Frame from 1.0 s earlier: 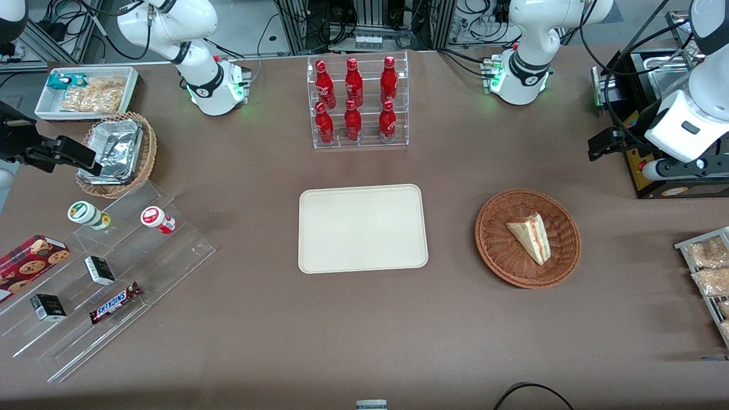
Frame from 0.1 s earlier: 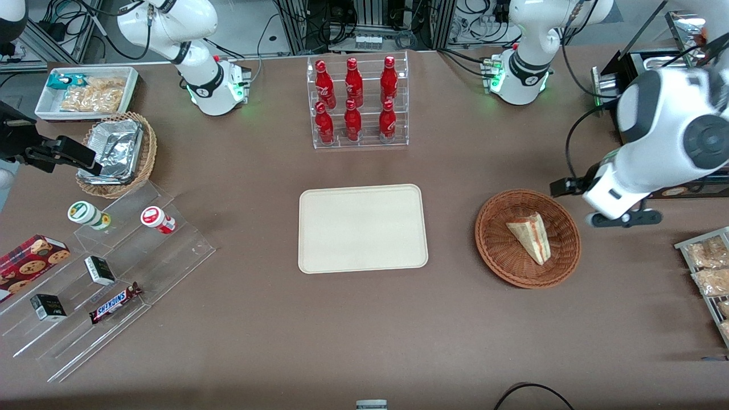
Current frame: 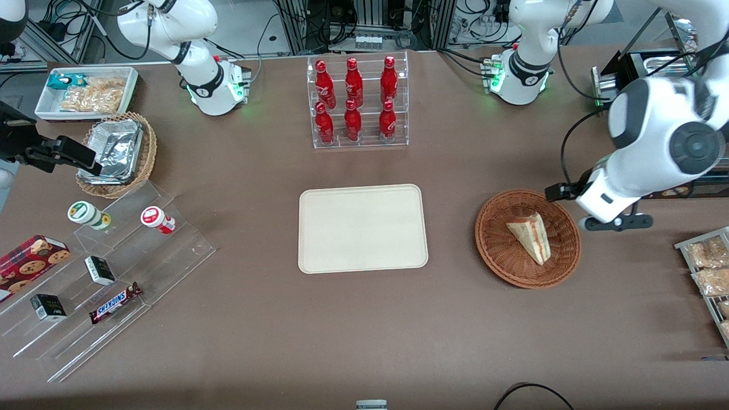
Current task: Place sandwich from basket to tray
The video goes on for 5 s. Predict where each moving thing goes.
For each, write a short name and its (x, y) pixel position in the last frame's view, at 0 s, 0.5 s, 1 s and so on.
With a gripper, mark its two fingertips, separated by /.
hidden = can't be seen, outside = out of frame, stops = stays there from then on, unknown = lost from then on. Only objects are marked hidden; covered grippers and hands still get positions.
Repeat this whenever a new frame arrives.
wedge sandwich: (531, 237) (531, 237) (531, 237) (531, 237) (531, 236) (536, 234) (540, 231) (489, 234) (439, 238) (395, 239) (375, 235)
gripper: (552, 198)/(589, 195) (533, 217)/(565, 214) (525, 227)/(552, 213) (524, 230)/(548, 213) (518, 238)/(542, 221) (521, 234)/(534, 224) (536, 223)/(543, 219) (490, 215)/(495, 214) (431, 221)/(436, 220) (389, 221)/(394, 220) (368, 218)/(373, 217)

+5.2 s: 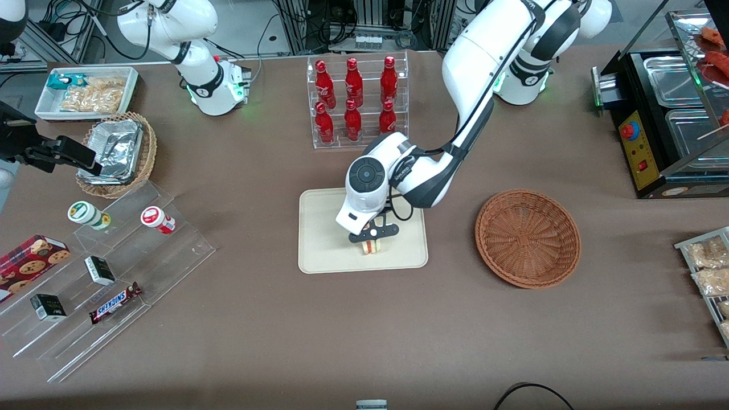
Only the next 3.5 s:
gripper: (365, 218)/(370, 217) (360, 221)/(369, 219) (344, 219)/(374, 213) (376, 208)/(410, 198) (427, 215)/(463, 203) (477, 221)/(513, 208) (513, 196)/(552, 187) (549, 157)/(592, 151)

